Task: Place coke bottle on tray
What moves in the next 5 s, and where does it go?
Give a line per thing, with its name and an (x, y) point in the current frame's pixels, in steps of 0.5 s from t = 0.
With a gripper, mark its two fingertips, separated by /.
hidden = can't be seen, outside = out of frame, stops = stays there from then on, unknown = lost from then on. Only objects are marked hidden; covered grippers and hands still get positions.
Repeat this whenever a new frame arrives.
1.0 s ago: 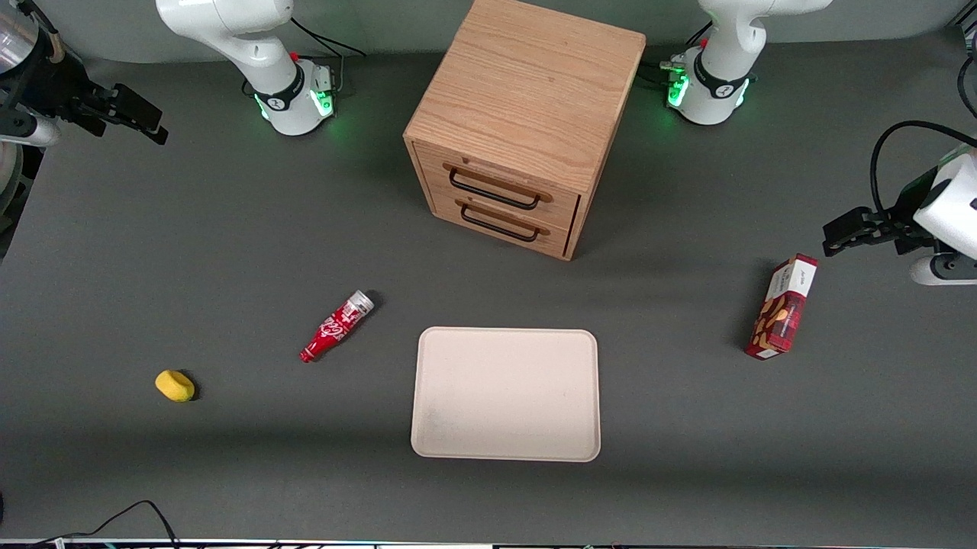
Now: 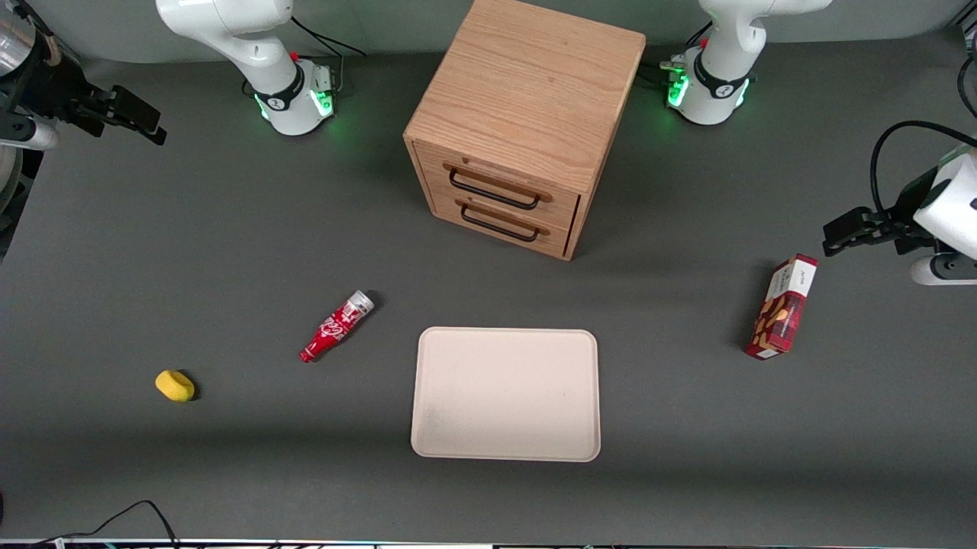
gripper: (105, 133)/(162, 140) (126, 149)/(178, 165) (229, 216)/(269, 248) (293, 273)/(324, 305) (312, 296)/(339, 324) (322, 311)/(347, 338) (328, 316)/(353, 342) (335, 319)/(355, 340) (339, 323)/(353, 338) (329, 321)/(345, 336) (305, 303)/(332, 313)

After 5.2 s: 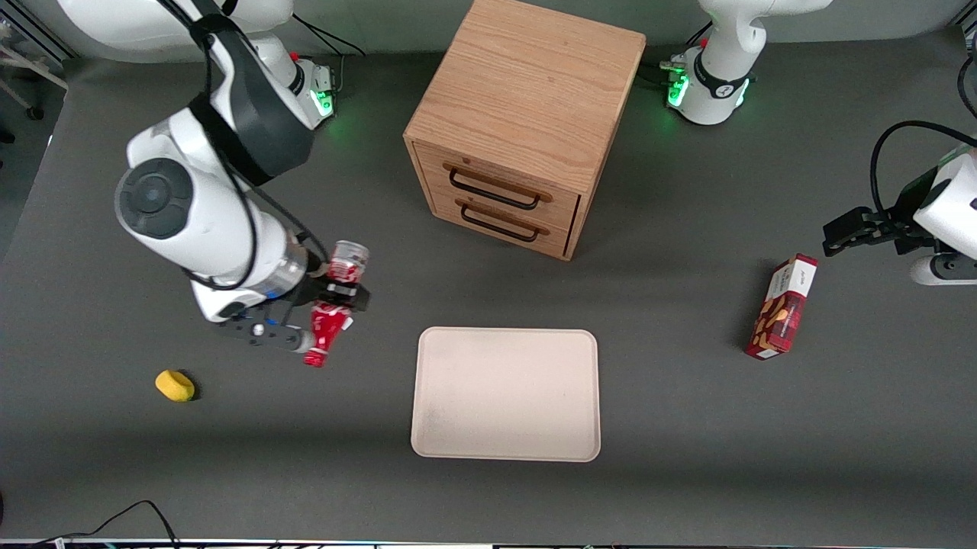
red coke bottle: (336, 300) (378, 333) (421, 366) (429, 374) (433, 378) stops
gripper: (327, 301)/(355, 307) (398, 330)/(424, 330) (416, 368)/(440, 366) (424, 379)/(447, 376) (429, 380)/(452, 377) (430, 381)/(454, 378) (420, 382)/(459, 379) (420, 384)/(459, 380) (393, 385)/(438, 379) (290, 337)/(346, 336) (160, 218)/(223, 227)

